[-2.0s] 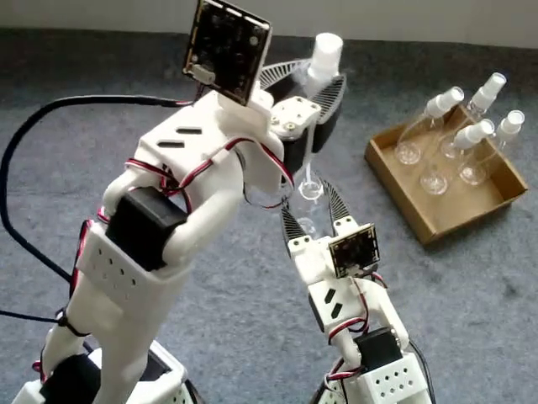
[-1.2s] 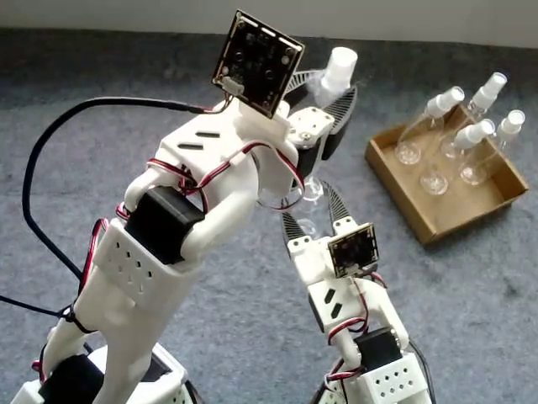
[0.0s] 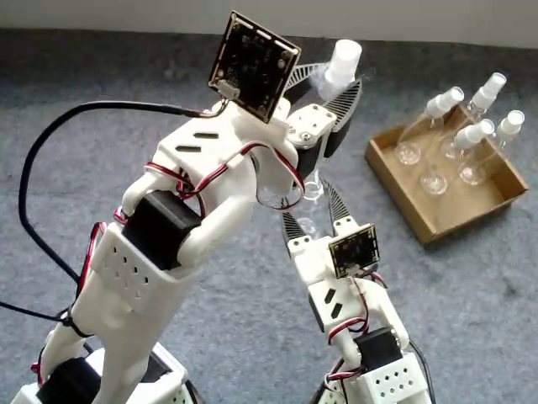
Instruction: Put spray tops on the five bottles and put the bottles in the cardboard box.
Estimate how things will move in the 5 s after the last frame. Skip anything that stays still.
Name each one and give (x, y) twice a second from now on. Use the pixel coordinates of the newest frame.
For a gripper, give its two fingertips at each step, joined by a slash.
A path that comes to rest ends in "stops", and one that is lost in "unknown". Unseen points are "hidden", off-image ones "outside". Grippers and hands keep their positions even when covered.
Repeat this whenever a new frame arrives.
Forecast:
white spray top: (340, 75) (333, 94) (330, 131) (320, 149) (309, 166) (306, 173) (306, 167) (308, 166) (310, 168) (312, 176) (312, 176)
left gripper: (331, 64)/(361, 79) (326, 85)/(353, 101) (324, 124)/(346, 139) (311, 142)/(335, 157) (299, 160)/(325, 175) (294, 167)/(321, 181) (295, 161)/(322, 176) (298, 160)/(324, 175) (300, 162)/(325, 177) (301, 170)/(327, 184) (300, 172)/(326, 186)

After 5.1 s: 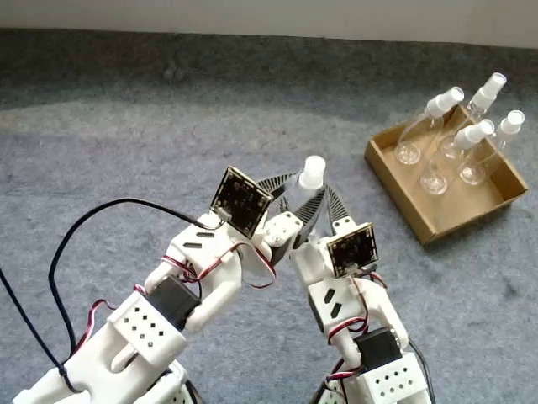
white spray top: (312, 175) (333, 171) (354, 167) (410, 145) (475, 118) (500, 122) (497, 131) (488, 149) (480, 162) (478, 166) (482, 170)
clear plastic bottle: (308, 211) (331, 210) (354, 208) (401, 190) (454, 168) (476, 167) (474, 170) (466, 183) (459, 194) (457, 198) (458, 200)
left gripper: (299, 173)/(326, 186) (264, 184)/(284, 194) (228, 195)/(243, 202) (192, 211)/(202, 214) (155, 230)/(161, 228) (156, 257)/(162, 256) (158, 263)/(164, 262) stops
right gripper: (283, 198)/(323, 180) (304, 191)/(346, 178) (325, 185)/(370, 176) (375, 164)/(418, 161) (432, 139)/(472, 143) (460, 139)/(495, 147) (461, 148)/(493, 156) (455, 161)/(486, 170) (450, 171)/(481, 181) (449, 175)/(483, 187) (448, 178)/(492, 196)

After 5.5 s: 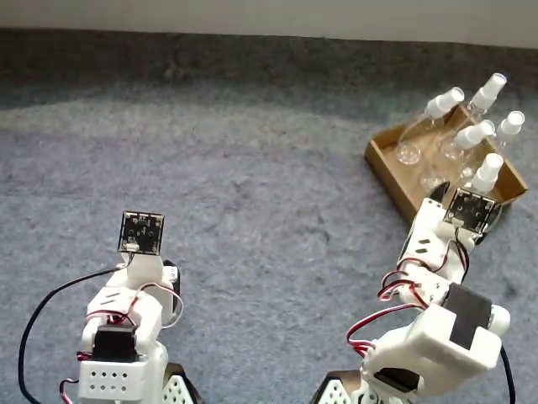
white spray top: (486, 175) (485, 170) (477, 171) stops
left gripper: (161, 263)/(167, 262) (162, 263)/(168, 262) (172, 275)/(178, 274) (171, 281)/(177, 281) (162, 283)/(168, 283) stops
right gripper: (447, 182)/(502, 205) (455, 178)/(511, 203) (458, 188)/(514, 210) (424, 199)/(489, 208) (380, 222)/(446, 218) (370, 237)/(416, 233) (367, 248)/(389, 247) (359, 259)/(366, 259) (344, 272)/(350, 271) (339, 282)/(345, 282) (342, 276)/(347, 276)

